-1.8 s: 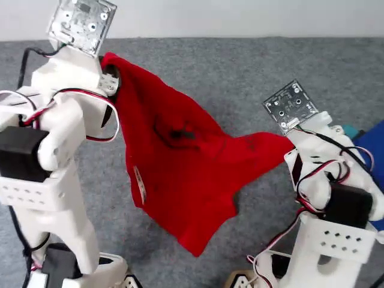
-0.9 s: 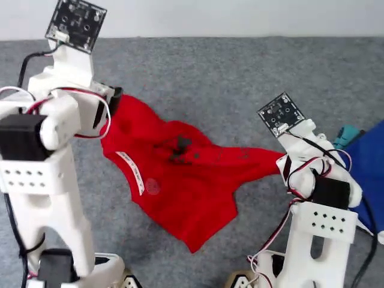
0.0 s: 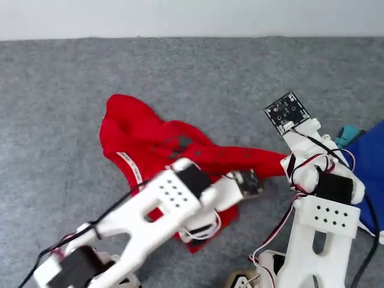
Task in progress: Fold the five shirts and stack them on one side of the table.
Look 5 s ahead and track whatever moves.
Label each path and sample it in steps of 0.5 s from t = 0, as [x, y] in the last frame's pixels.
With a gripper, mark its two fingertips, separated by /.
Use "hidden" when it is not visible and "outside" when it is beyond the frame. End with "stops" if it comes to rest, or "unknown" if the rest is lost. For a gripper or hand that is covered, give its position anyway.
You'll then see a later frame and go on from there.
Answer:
red T-shirt: [181, 170] [181, 170] [181, 170] [178, 165] [176, 159] [179, 146] [184, 132] [187, 127] [185, 153] [193, 164] [195, 154]
left gripper: [190, 219]/[197, 240] [192, 234]/[194, 255] [189, 243]/[190, 260] [170, 209]/[172, 220] [151, 175]/[154, 180] [110, 129]/[111, 128] [63, 79]/[62, 73] [19, 46]/[17, 35] [30, 63]/[28, 52] [90, 63]/[88, 53] [112, 51]/[111, 43]
right gripper: [296, 164]/[300, 161] [296, 164]/[300, 161] [296, 162]/[300, 160] [297, 162]/[300, 160] [297, 163]/[301, 160] [310, 128]/[316, 126] [326, 85]/[335, 82] [348, 53]/[359, 51] [348, 76]/[357, 74] [294, 93]/[304, 90] [277, 76]/[285, 73]

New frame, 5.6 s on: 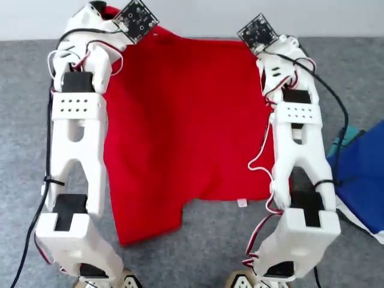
red T-shirt: [186, 127] [186, 131] [185, 151] [184, 164] [185, 170] [186, 172] stops
left gripper: [107, 13]/[105, 5] [110, 32]/[108, 26] [118, 80]/[117, 81] [122, 137]/[123, 141] [122, 188]/[122, 194] [119, 203]/[120, 208] [116, 204]/[120, 207] [116, 188]/[127, 192] [128, 199]/[131, 202] stops
right gripper: [281, 43]/[288, 40] [278, 50]/[284, 48] [274, 94]/[279, 92] [277, 133]/[282, 131] [285, 156]/[289, 154] [287, 163]/[294, 160] [283, 162]/[292, 158] [266, 145]/[275, 142] [273, 147]/[278, 145] [283, 143]/[288, 141] [275, 147]/[280, 145]

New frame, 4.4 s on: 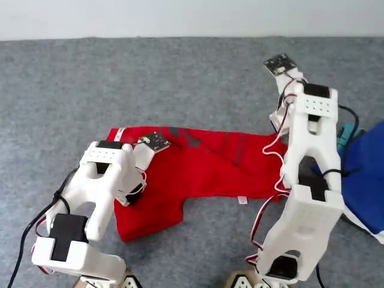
red T-shirt: [187, 173] [187, 173] [195, 176] [194, 175] [194, 174] stops
left gripper: [128, 199]/[131, 202] [128, 199]/[131, 202] [128, 199]/[131, 202] [128, 199]/[131, 202] [127, 196]/[131, 200] [126, 193]/[130, 196] [114, 188]/[119, 191] [99, 190]/[104, 193] [99, 193]/[104, 196] [99, 196]/[104, 199] [99, 197]/[104, 200]
right gripper: [286, 142]/[291, 140] [269, 149]/[274, 148] [300, 137]/[305, 136] [277, 137]/[282, 135] [276, 134]/[281, 132] [281, 129]/[286, 128] [275, 132]/[280, 131] [266, 158]/[272, 157] [281, 176]/[289, 173] [280, 202]/[296, 194] [285, 201]/[301, 192]

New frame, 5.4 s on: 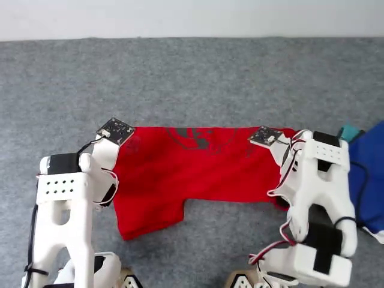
red T-shirt: [194, 172] [194, 172] [194, 171] [194, 170] [194, 170] [194, 170] [194, 170] [194, 170] [193, 169] [198, 150] [197, 156]
left gripper: [99, 197]/[104, 200] [99, 197]/[104, 200] [104, 200]/[110, 206] [114, 209]/[122, 221] [121, 218]/[129, 232] [126, 226]/[131, 234] [125, 219]/[129, 223] [123, 208]/[127, 211] [115, 151]/[119, 154] [107, 117]/[111, 119] [113, 123]/[117, 125]
right gripper: [283, 202]/[298, 194] [284, 201]/[292, 197] [289, 195]/[294, 193] [296, 188]/[300, 185] [296, 188]/[301, 185] [296, 188]/[301, 185] [297, 186]/[302, 183] [298, 183]/[302, 181] [305, 136]/[310, 134] [305, 67]/[311, 64] [296, 87]/[301, 84]

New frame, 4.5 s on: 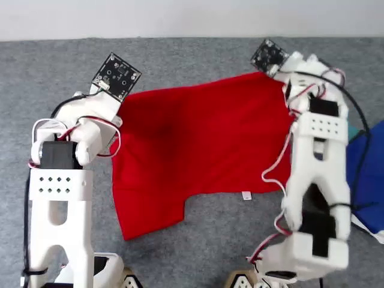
red T-shirt: [198, 150] [197, 156] [196, 159] [196, 155] [196, 151] [191, 157] [192, 152] [194, 140] [195, 131] [193, 127] [192, 122]
left gripper: [107, 117]/[111, 119] [113, 123]/[117, 125] [117, 123]/[121, 126] [117, 115]/[120, 117] [116, 106]/[120, 109] [111, 109]/[114, 112] [105, 99]/[108, 101] [101, 73]/[104, 75] [101, 55]/[103, 56] [102, 38]/[102, 37] [102, 20]/[101, 17]
right gripper: [305, 67]/[311, 64] [296, 87]/[301, 84] [290, 96]/[295, 93] [291, 90]/[296, 87] [291, 83]/[296, 81] [288, 102]/[293, 99] [295, 89]/[300, 86] [299, 64]/[305, 60] [298, 43]/[305, 39] stops

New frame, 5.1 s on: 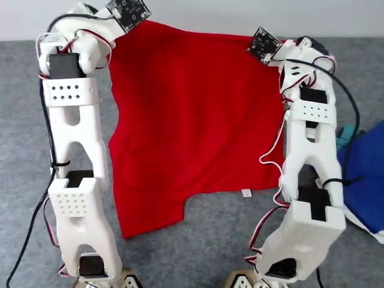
red T-shirt: [191, 121] [190, 142] [189, 158] [190, 164] [192, 168] [194, 169] stops
left gripper: [103, 17]/[101, 13] [106, 65]/[108, 68] [106, 106]/[109, 110] [105, 164]/[106, 170] [108, 208]/[109, 216] [117, 215]/[119, 225] [112, 198]/[118, 211] [115, 158]/[124, 163] [127, 139]/[132, 142] [122, 131]/[126, 133] [122, 112]/[127, 114]
right gripper: [298, 43]/[305, 38] [290, 76]/[295, 73] [287, 121]/[292, 118] [287, 146]/[291, 144] [288, 164]/[293, 162] [291, 164]/[299, 163] [298, 162]/[312, 160] [285, 145]/[294, 142] [271, 137]/[277, 134] [277, 134]/[282, 132] [269, 124]/[274, 122]

